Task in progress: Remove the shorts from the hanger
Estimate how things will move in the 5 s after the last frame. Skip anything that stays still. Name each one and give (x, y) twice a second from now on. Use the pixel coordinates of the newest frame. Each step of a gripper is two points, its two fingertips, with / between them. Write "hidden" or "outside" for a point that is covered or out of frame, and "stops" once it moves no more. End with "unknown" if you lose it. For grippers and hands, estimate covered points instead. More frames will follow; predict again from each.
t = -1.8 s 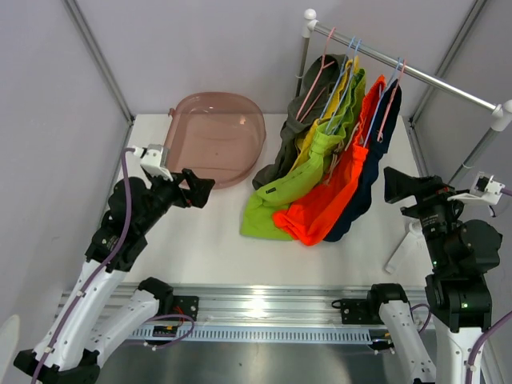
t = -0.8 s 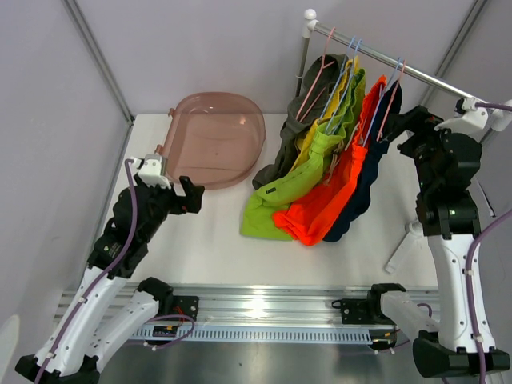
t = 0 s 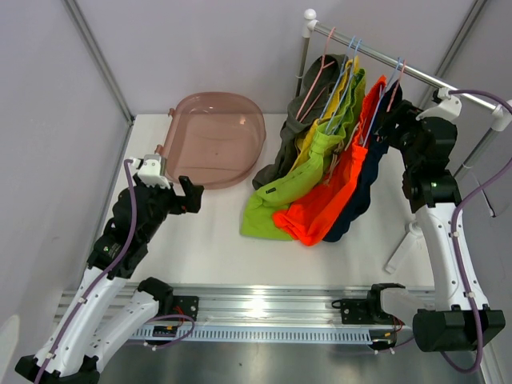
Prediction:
navy shorts: (366, 172) (378, 170) (383, 175) (390, 182) (387, 198) (387, 202) (387, 198) (372, 212) (364, 219) (353, 217) (333, 228)
orange shorts: (334, 180) (340, 180) (341, 179) (342, 176) (340, 176) (338, 177) (338, 178) (338, 178) (338, 178) (343, 169) (345, 166)
pink wire hanger: (391, 102) (402, 102) (418, 114) (432, 127) (432, 137) (429, 138) (427, 136) (419, 150) (413, 174) (423, 209) (432, 207)
robot's left gripper: (173, 184)/(202, 186) (173, 184)/(202, 187) (219, 176)/(244, 191) (335, 216)/(355, 246) (370, 216)/(390, 248) (371, 244)/(389, 280) (381, 232)/(384, 236) (362, 278)/(362, 278) (347, 296)/(347, 296) (365, 182)/(365, 182) (329, 278)/(329, 278)
robot's right gripper: (382, 115)/(404, 125) (391, 118)/(391, 118) (394, 123)/(394, 123) (420, 137)/(420, 137) (421, 151)/(421, 151) (415, 147)/(415, 147) (415, 147)/(416, 147) (415, 143)/(415, 143) (409, 152)/(409, 152) (418, 205)/(418, 205) (430, 166)/(430, 166)

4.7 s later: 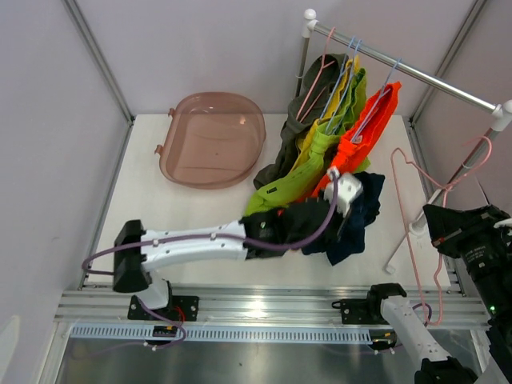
navy shorts: (346, 218) (320, 237) (295, 256) (253, 233) (201, 167) (193, 129) (214, 160) stops
orange shorts: (346, 164) (344, 168) (342, 173) stops
pink wire hanger: (430, 222) (434, 192) (438, 161) (442, 148) (442, 144) (438, 145) (438, 152) (436, 148) (432, 144) (440, 144) (438, 142)
blue wire hanger: (374, 104) (378, 104) (382, 104) stops
robot's left gripper: (352, 212)/(352, 212) (290, 262)/(290, 262) (254, 242)/(254, 242) (227, 197)/(227, 197) (181, 73)/(181, 73) (187, 15)/(187, 15) (201, 93)/(228, 90) (169, 118)/(202, 118) (170, 189)/(199, 191) (171, 199)/(199, 201) (187, 191)/(213, 195)
robot's right gripper: (429, 203)/(429, 203) (430, 138)/(430, 138) (439, 134)/(439, 134) (424, 141)/(447, 158) (412, 169)/(439, 191) (390, 188)/(415, 206) (391, 191)/(416, 208) (389, 147)/(413, 162) (365, 108)/(390, 122) (370, 113)/(383, 118) (381, 115)/(381, 115)

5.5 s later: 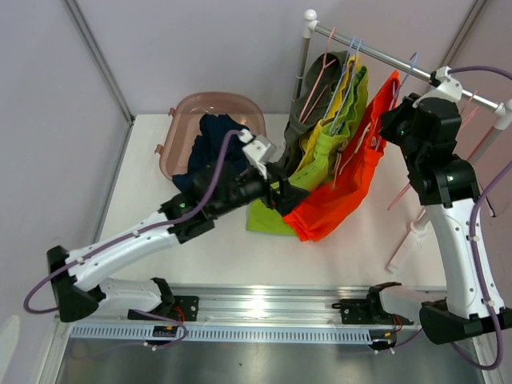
orange shorts: (346, 172) (349, 172) (352, 174) (346, 186) (327, 213) (323, 217) (319, 239) (307, 247) (278, 242) (214, 177) (175, 119)
blue wire hanger: (392, 104) (393, 107) (392, 115) (391, 130) (390, 155) (424, 171) (404, 119) (409, 123) (412, 139) (411, 121) (405, 133)
robot's left gripper: (287, 171)/(309, 191) (348, 193)/(365, 220) (366, 209)/(366, 209) (330, 252)/(330, 252) (328, 233)/(328, 233) (327, 205)/(327, 205) (291, 263)/(291, 263) (271, 260)/(271, 260) (253, 216)/(253, 216) (189, 88)/(189, 88) outside
robot's right gripper: (386, 115)/(386, 115) (385, 117)/(385, 117) (387, 123)/(387, 123) (385, 128)/(385, 128) (390, 137)/(390, 137) (434, 155)/(434, 155) (413, 104)/(413, 104) (415, 113)/(415, 113) (407, 118)/(437, 137) (397, 146)/(427, 164) (384, 180)/(412, 194)

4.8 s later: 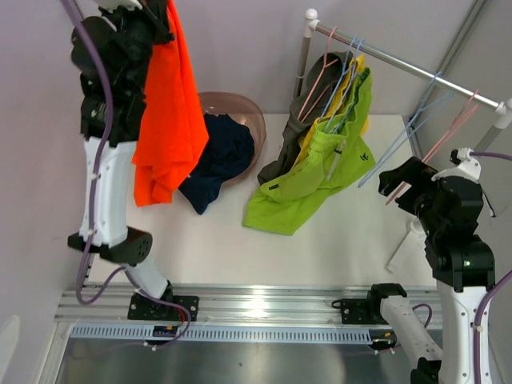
orange shorts: (166, 112) (194, 133) (204, 142) stops
lime green shorts: (314, 168) (314, 168) (314, 168) (314, 168) (315, 168) (320, 168) (328, 167) (334, 166) (337, 171) (327, 184) (325, 198)
blue wire hanger: (348, 90) (348, 90) (348, 90) (348, 90) (347, 90) (358, 95) (368, 101) (374, 105) (373, 120) (371, 124) (385, 137)
robot's left gripper: outside (203, 72)/(229, 67) (169, 111)/(201, 109) (169, 188)/(198, 190) (169, 198)/(197, 200) (186, 188)/(212, 195) (292, 171)/(313, 196) (325, 186)/(341, 212) (328, 209)/(328, 209) (300, 246)/(300, 246) (322, 178)/(322, 178)
robot's right gripper: (384, 173)/(412, 188) (379, 182)/(407, 195) (357, 128)/(381, 135) (328, 100)/(349, 108) (334, 106)/(336, 107) (345, 112)/(345, 112) (357, 115)/(357, 115) (361, 123)/(361, 123) (366, 123)/(366, 123) (375, 118)/(375, 118) (404, 157)/(404, 157)

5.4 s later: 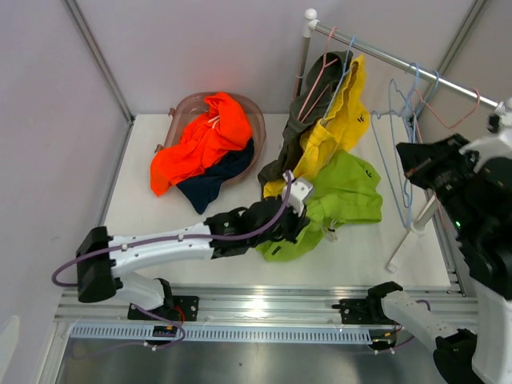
lime green shorts: (326, 206) (312, 229) (312, 230) (312, 230) (312, 230) (312, 230) (312, 230) (267, 214) (209, 174) (191, 128) (227, 147)
yellow shorts: (323, 140) (323, 140) (319, 144) (315, 147) stops
pink wire hanger: (438, 148) (448, 152) (437, 163) (429, 170) (428, 161) (428, 158) (426, 158) (426, 162) (431, 163) (432, 161) (425, 162)
blue wire hanger: (406, 136) (416, 136) (404, 144) (399, 143) (396, 144) (400, 145) (399, 147) (405, 148) (405, 148) (394, 149) (395, 150)
blue wire hanger: (397, 148) (383, 112) (377, 124) (360, 144) (366, 141) (381, 134) (388, 131) (379, 125) (372, 125) (372, 135) (367, 126)
blue wire hanger: (340, 80) (340, 80) (335, 84) (330, 86) stops
metal clothes rack: (404, 120) (404, 120) (399, 126) (394, 131) stops
robot's left gripper: (308, 219)/(308, 219) (271, 241)/(271, 241) (274, 242)/(274, 242) (275, 242)/(275, 242) (277, 242)/(277, 242) (278, 243)/(278, 243) (275, 244)/(275, 244) (251, 204)/(251, 204) (165, 51)/(165, 51) (209, 7)/(209, 7) (201, 97)/(230, 97)
robot's right gripper: (400, 143)/(400, 143) (380, 114)/(380, 114) (375, 104)/(375, 104) (358, 135)/(358, 135) (369, 133)/(369, 133) (398, 121)/(398, 121) (389, 128)/(389, 128) (386, 127)/(412, 144) (385, 153)/(412, 168) (371, 176)/(397, 190) (367, 169)/(390, 167)

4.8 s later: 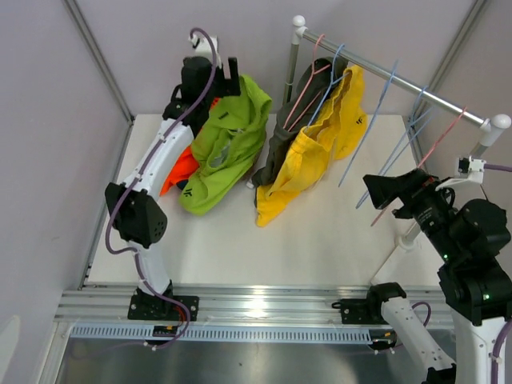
yellow shorts: (315, 147) (315, 147) (315, 147) (309, 152) (313, 149) (322, 146) (323, 156) (325, 157) (328, 163) (321, 170) (318, 176)
dark olive shorts: (297, 122) (297, 122) (297, 122) (297, 122) (296, 125) (300, 130) stops
pink wire hanger: (422, 164) (432, 158) (436, 156) (438, 154) (435, 159) (425, 161) (425, 168) (430, 173) (435, 175) (428, 170) (420, 164)
blue wire hanger: (398, 150) (388, 148) (396, 142) (403, 135) (392, 143) (388, 147) (392, 156) (393, 156) (396, 156) (393, 153) (390, 154)
blue wire hanger: (370, 124) (360, 132) (356, 127) (360, 124) (363, 128) (362, 135) (367, 137) (369, 140) (369, 140) (373, 136) (374, 136)
blue wire hanger: (330, 86) (330, 86) (330, 86) (328, 88) (328, 90) (334, 85) (333, 90) (338, 92) (345, 102) (343, 119) (349, 134)
robot's left gripper: (208, 78)/(237, 78) (163, 118)/(196, 119) (162, 196)/(192, 198) (160, 203)/(190, 205) (161, 203)/(190, 205) (196, 161)/(223, 172) (289, 189)/(301, 217) (313, 200)/(319, 211) (306, 231)/(306, 231) (292, 259)/(292, 259) (309, 185)/(309, 185)
robot's right gripper: (366, 174)/(391, 180) (348, 124)/(369, 124) (317, 98)/(340, 104) (298, 113)/(310, 115) (317, 119)/(317, 119) (320, 110)/(320, 110) (316, 120)/(316, 120) (325, 122)/(325, 122) (332, 125)/(332, 125) (337, 130)/(337, 130) (358, 147)/(358, 147)

